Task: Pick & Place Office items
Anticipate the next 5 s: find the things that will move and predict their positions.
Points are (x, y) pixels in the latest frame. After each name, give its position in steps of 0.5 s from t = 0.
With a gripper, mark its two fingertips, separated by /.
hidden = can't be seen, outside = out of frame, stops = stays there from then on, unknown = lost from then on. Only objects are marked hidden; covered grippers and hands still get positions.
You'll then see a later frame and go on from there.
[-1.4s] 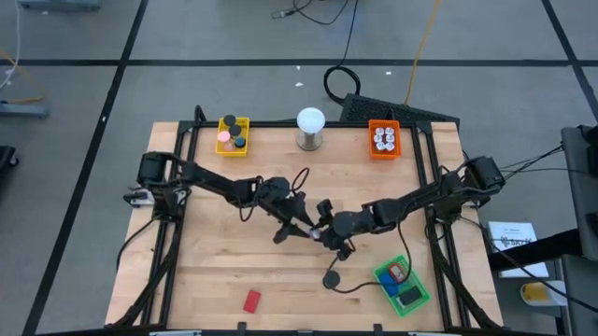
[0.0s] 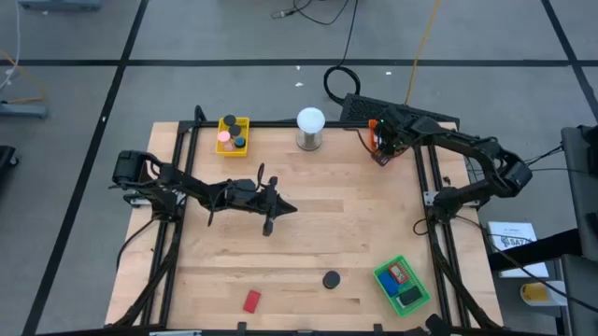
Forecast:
small bottle with black cap: (331, 279) (331, 279) (331, 279) (331, 279) (331, 279) (331, 279) (331, 279) (332, 279) (318, 260) (294, 227) (270, 195)
robot's left gripper: (297, 210)/(297, 210) (297, 209)/(297, 210) (297, 209)/(297, 211) (297, 209)/(297, 210) (298, 213)/(298, 213) (311, 245)/(310, 249) (328, 268)/(322, 286) (336, 270)/(330, 289) (343, 274)/(337, 289) (340, 253)/(338, 264) (275, 189)/(280, 197)
robot's right gripper: (383, 149)/(388, 143) (382, 150)/(387, 145) (380, 152)/(386, 148) (378, 151)/(386, 144) (376, 158)/(377, 157) (358, 184)/(358, 184) (355, 187)/(355, 187) stops

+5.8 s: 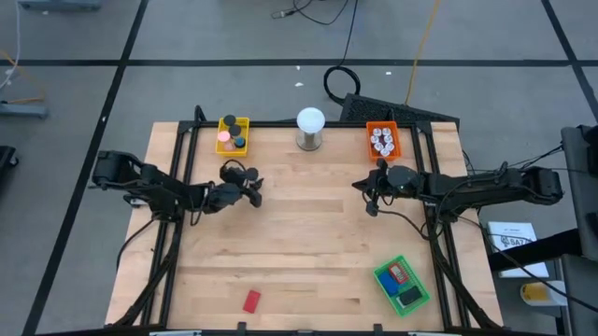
small bottle with black cap: (251, 177) (255, 180) hidden hidden hidden (242, 120) stops
robot's left gripper: (254, 171)/(264, 179) (253, 168)/(265, 180) (253, 172)/(264, 185) (250, 162)/(258, 171) (239, 110)/(249, 116) (235, 108)/(245, 114) (236, 111)/(246, 116) (235, 112)/(245, 117) (237, 115)/(247, 122) (232, 106)/(244, 114) (260, 168)/(260, 168)

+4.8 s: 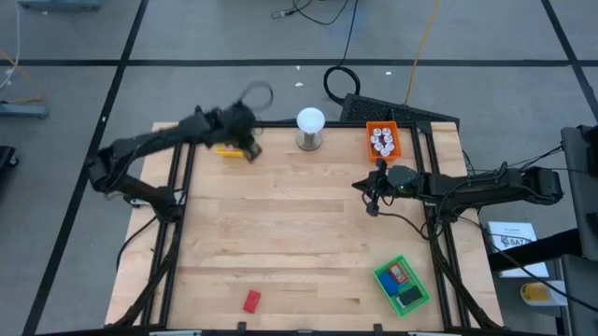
small red rectangular box: (251, 301) (251, 301) (251, 301) (251, 301) (252, 300) (259, 289) (290, 270) (314, 241) (318, 225) stops
robot's left gripper: (248, 132)/(252, 137) (264, 213)/(264, 213) (254, 268)/(254, 269) (251, 301)/(255, 306) (243, 298)/(258, 309) (246, 293)/(253, 300) (286, 262)/(290, 272) (316, 233)/(316, 244) (320, 219)/(320, 229) stops
robot's right gripper: (352, 185)/(352, 185) (346, 196)/(346, 196) (340, 214)/(340, 214) (341, 225)/(341, 225) (342, 226)/(342, 226) (342, 226)/(342, 226) (343, 223)/(343, 223) (342, 226)/(342, 218) (328, 232)/(330, 212) (319, 231)/(320, 213) (317, 229)/(317, 219)

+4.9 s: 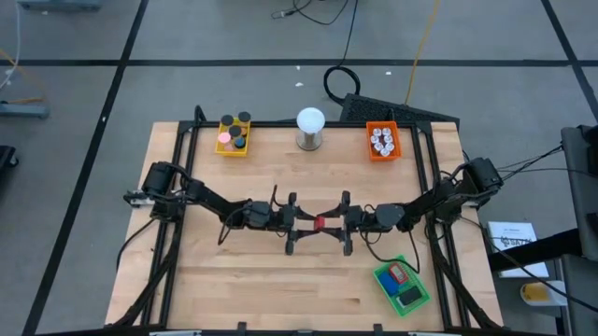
small red rectangular box: (319, 223) hidden hidden hidden hidden hidden (409, 296) stops
robot's left gripper: (320, 220)/(319, 230) (315, 214)/(316, 233) (298, 211)/(299, 223) (298, 212)/(299, 221) (297, 210)/(298, 219) (288, 204)/(289, 212) (273, 193)/(273, 194) (260, 174)/(260, 174) (254, 175)/(254, 175) (241, 173)/(241, 174) (230, 167)/(231, 167)
robot's right gripper: (317, 229)/(317, 218) (327, 235)/(327, 225) (375, 254)/(376, 244) (400, 300)/(399, 289) (406, 299)/(407, 287) (412, 303)/(412, 291) (359, 250)/(359, 250) (355, 199)/(355, 199) (369, 188)/(369, 188) (374, 186)/(374, 186) (375, 179)/(375, 179)

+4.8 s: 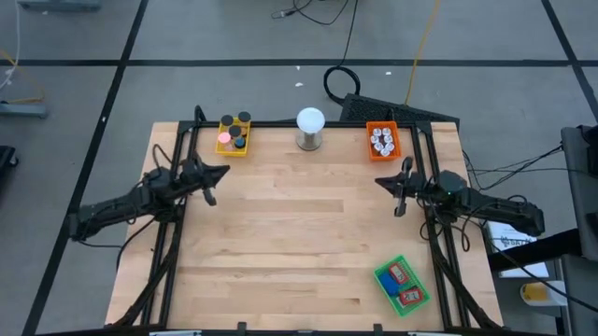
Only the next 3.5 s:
robot's right gripper: (374, 184)/(374, 184) (377, 173)/(377, 173) (378, 171)/(378, 171) (382, 166)/(382, 166) stops

